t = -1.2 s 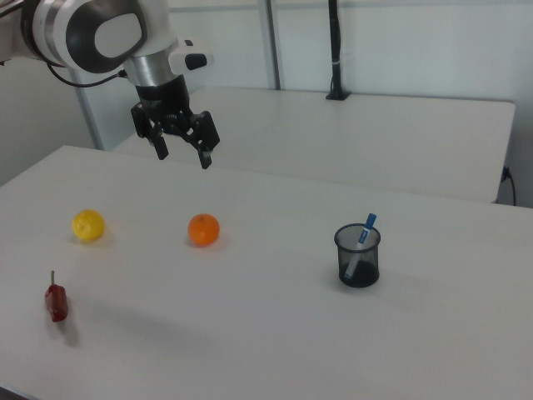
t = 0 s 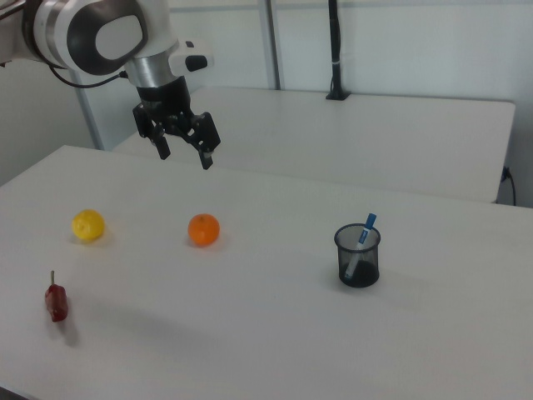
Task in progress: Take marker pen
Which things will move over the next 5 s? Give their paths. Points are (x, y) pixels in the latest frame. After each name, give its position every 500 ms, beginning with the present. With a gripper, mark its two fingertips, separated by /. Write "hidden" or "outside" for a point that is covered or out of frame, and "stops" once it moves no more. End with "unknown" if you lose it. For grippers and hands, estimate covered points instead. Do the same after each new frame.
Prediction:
blue and white marker pen: (360, 247) (360, 247) (360, 247) (360, 247) (360, 247) (360, 247) (360, 247) (361, 241) (363, 221) (366, 200) (351, 185)
gripper: (208, 166)/(169, 158) (251, 151)/(214, 144) (300, 150)/(263, 142) (340, 168)/(304, 159) (364, 189)/(335, 182) (374, 208)/(349, 201) (384, 222)/(360, 215) (387, 227)/(365, 219) (380, 223)/(374, 221) (383, 201)/(377, 199) (382, 141)/(376, 139)

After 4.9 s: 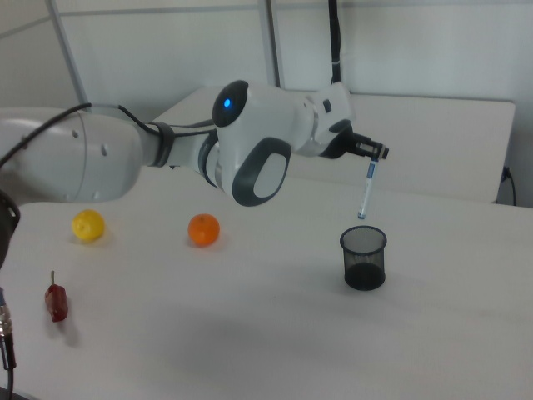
blue and white marker pen: (368, 185) (308, 183) (248, 182) (199, 210) (166, 240) (172, 254) (178, 269) (181, 273) stops
gripper: (384, 155)/(378, 153) (351, 130)/(345, 128) (275, 147)/(269, 145) (207, 184)/(201, 182) (187, 224)/(181, 222) (191, 241)/(185, 239) (200, 254)/(194, 252) (206, 257)/(190, 252) (217, 245)/(186, 236) (208, 197)/(174, 188) (164, 174)/(133, 161)

